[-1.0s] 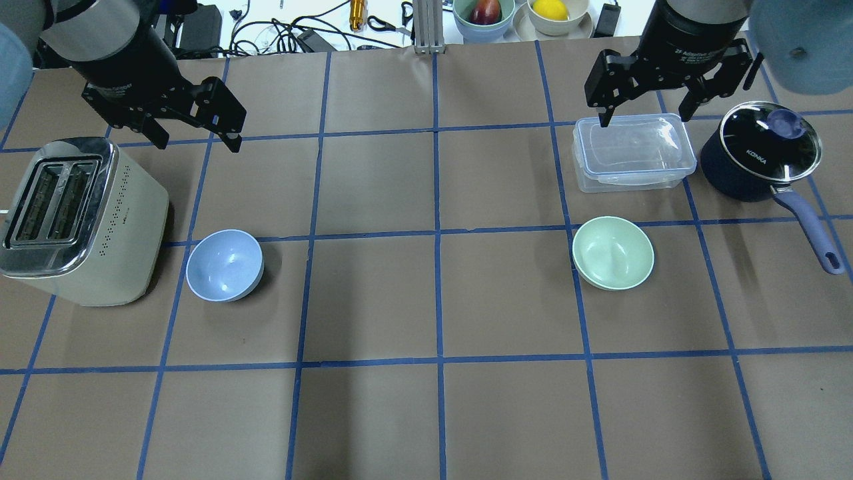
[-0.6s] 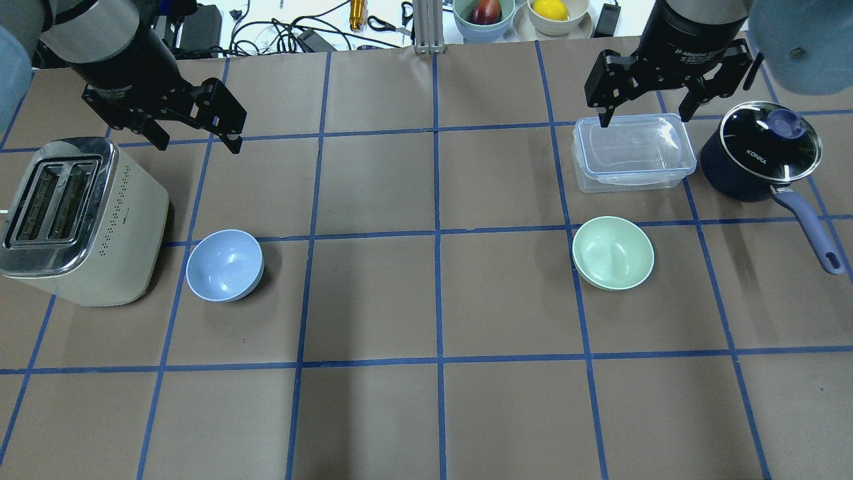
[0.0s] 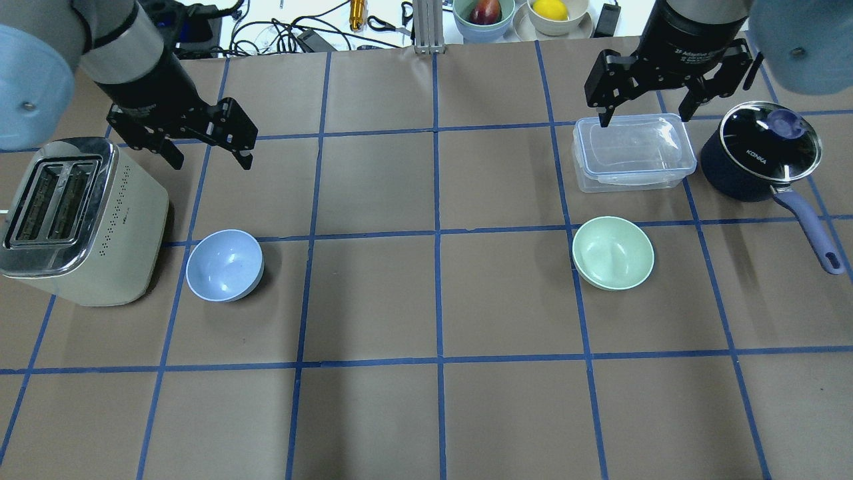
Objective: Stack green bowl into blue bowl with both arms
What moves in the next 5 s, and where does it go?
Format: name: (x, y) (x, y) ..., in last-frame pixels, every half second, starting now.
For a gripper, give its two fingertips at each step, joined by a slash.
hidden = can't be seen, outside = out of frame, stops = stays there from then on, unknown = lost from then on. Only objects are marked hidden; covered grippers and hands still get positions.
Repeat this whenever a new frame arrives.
blue bowl: (224, 265) (224, 265) (224, 265) (224, 265) (268, 242) (373, 224) (420, 220) (438, 211) stops
robot's left gripper: (184, 164)/(246, 163) (229, 228)/(280, 225) (237, 270)/(280, 267) (257, 269)/(268, 268) (296, 232)/(299, 232) (404, 209)/(407, 209) (456, 205)/(459, 205) (444, 186)/(466, 182) (315, 152)/(366, 152) (202, 142)/(263, 141) (183, 132)/(248, 131)
robot's right gripper: (605, 120)/(679, 116) (605, 121)/(679, 116) (605, 121)/(679, 117) (605, 122)/(679, 118) (605, 119)/(679, 114) (603, 114)/(677, 108) (603, 108)/(676, 102) (600, 114)/(672, 108) (608, 161)/(668, 153) (638, 221)/(689, 214) (625, 242)/(655, 239)

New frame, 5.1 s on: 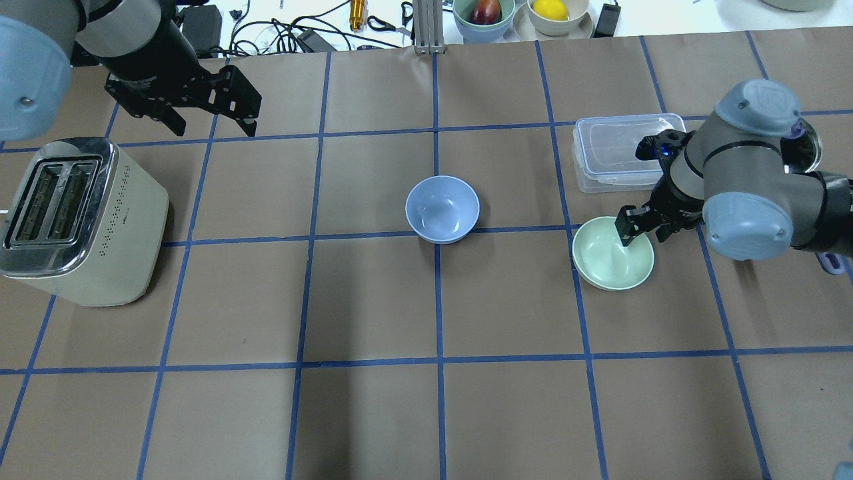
green bowl: (612, 253) (605, 245) (603, 210) (561, 177) (468, 182) (445, 191) (444, 199) stops
robot's left gripper: (182, 136)/(247, 135) (175, 141)/(241, 140) (175, 140)/(241, 139) (175, 140)/(241, 139) (172, 140)/(239, 138) (171, 141)/(238, 139) (172, 141)/(238, 139) (171, 141)/(238, 139) (171, 141)/(238, 139) (171, 141)/(238, 138) (153, 146)/(224, 139)
robot's right gripper: (628, 245)/(649, 243) (638, 246)/(640, 245) (647, 207)/(649, 206) (608, 166)/(610, 166) (498, 186)/(500, 186) (476, 197)/(478, 197) (482, 200)/(486, 200) (473, 188)/(513, 190) (504, 129)/(561, 133) (589, 80)/(655, 78) (605, 105)/(671, 102)

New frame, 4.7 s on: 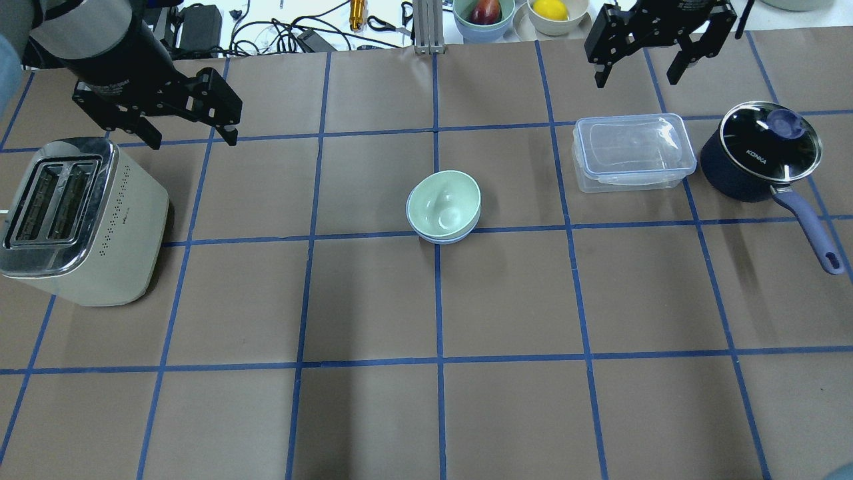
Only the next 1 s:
robot's right gripper: (601, 83)/(667, 80) (607, 112)/(674, 109) (610, 115)/(679, 112)

